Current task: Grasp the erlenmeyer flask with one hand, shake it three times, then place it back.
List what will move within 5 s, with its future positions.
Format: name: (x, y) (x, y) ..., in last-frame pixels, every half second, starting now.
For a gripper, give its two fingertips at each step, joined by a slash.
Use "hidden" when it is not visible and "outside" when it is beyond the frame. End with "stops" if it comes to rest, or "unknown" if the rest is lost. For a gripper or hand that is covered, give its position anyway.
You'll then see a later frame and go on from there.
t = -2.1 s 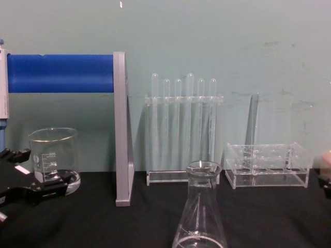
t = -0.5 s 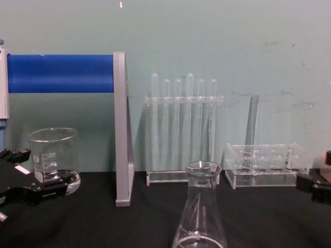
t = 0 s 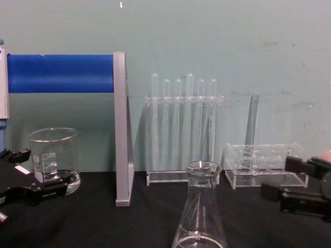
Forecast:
glass erlenmeyer flask: (201, 227) (201, 227) (201, 227) (201, 227) (201, 227) (201, 227) (201, 227) (201, 227) (208, 209) (231, 170) (267, 142)
robot's right gripper: (262, 187)/(286, 162) (228, 195)/(250, 170) (197, 201)/(220, 174) (182, 195)/(206, 170) (181, 195)/(205, 171) (182, 195)/(205, 171) (186, 189)/(200, 174) (188, 187)/(199, 176) (190, 177)/(201, 166) (232, 106)/(247, 102) (274, 88)/(292, 84)

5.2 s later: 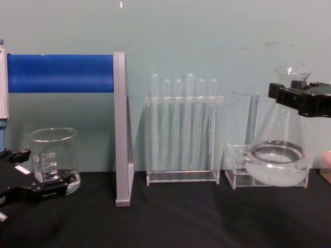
glass erlenmeyer flask: (281, 131) (235, 137) (183, 148) (258, 126) (308, 122) (258, 129) (188, 140) (224, 132) (322, 128) (289, 132) (256, 136)
robot's right gripper: (274, 89)/(293, 85) (226, 94)/(243, 89) (171, 102)/(188, 96) (246, 83)/(264, 79) (314, 80)/outside (254, 86)/(273, 82) (175, 96)/(193, 89) (217, 89)/(235, 84) (320, 86)/outside (298, 89)/(319, 86) (200, 99)/(219, 94)

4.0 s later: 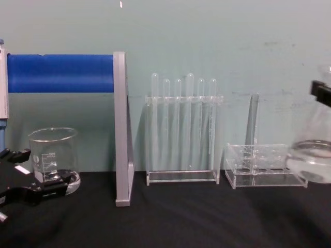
glass erlenmeyer flask: (322, 128) (289, 132) (256, 136) (223, 139) (314, 125) (325, 127) (264, 139) (215, 151) (213, 161) (210, 172) (208, 187)
robot's right gripper: (320, 86)/outside (298, 89)/(319, 86) (200, 99)/(219, 94) (214, 96)/(232, 91) (312, 83)/outside (323, 85)/outside (233, 97)/(251, 92) (205, 104)/(223, 98) (204, 109)/(221, 103) (196, 122)/(213, 114) (195, 145)/(210, 135)

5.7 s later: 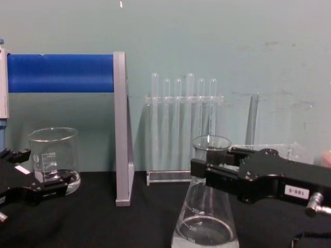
glass erlenmeyer flask: (207, 206) (204, 216) (202, 226) (200, 231) (199, 234) (198, 237) stops
robot's right gripper: (194, 163)/(208, 152) (192, 175)/(205, 164) (188, 185)/(201, 173) (185, 192)/(198, 179) (184, 195)/(196, 182) (183, 197)/(195, 184) (182, 198)/(195, 185) (183, 198)/(195, 186) (183, 198)/(195, 186) (177, 205)/(200, 182) (175, 207)/(203, 180)

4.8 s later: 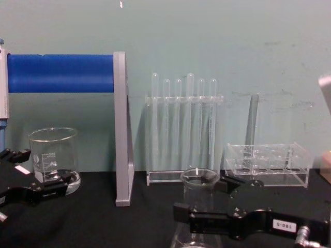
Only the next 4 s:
robot's right gripper: (175, 208)/(203, 180) (175, 207)/(203, 179) (184, 215)/(210, 185) (223, 219)/(248, 188) (271, 154)/(309, 141) (264, 162)/(303, 155) (259, 176)/(296, 169) stops

